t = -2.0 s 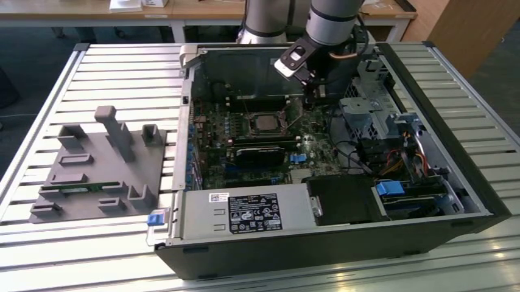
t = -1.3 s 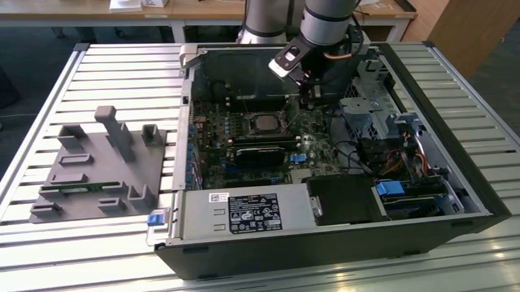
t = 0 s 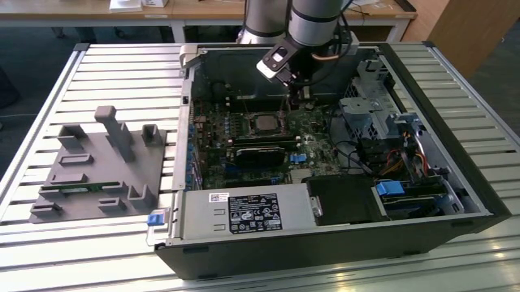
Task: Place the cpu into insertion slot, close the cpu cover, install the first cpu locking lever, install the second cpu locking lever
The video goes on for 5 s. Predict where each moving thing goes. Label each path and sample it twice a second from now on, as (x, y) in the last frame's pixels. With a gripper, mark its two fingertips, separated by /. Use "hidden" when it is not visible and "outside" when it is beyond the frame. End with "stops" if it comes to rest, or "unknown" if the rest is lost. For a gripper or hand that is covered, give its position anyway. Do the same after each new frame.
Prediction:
metal cpu cover: (281, 112) (276, 113) (271, 117) (266, 123) stops
gripper: (293, 112)/(293, 112) (289, 113)/(289, 112) (286, 113)/(286, 113) (284, 114)/(284, 114) (282, 115)/(282, 115) (278, 116)/(278, 116) (275, 116)/(275, 116) (272, 116)/(272, 116) stops

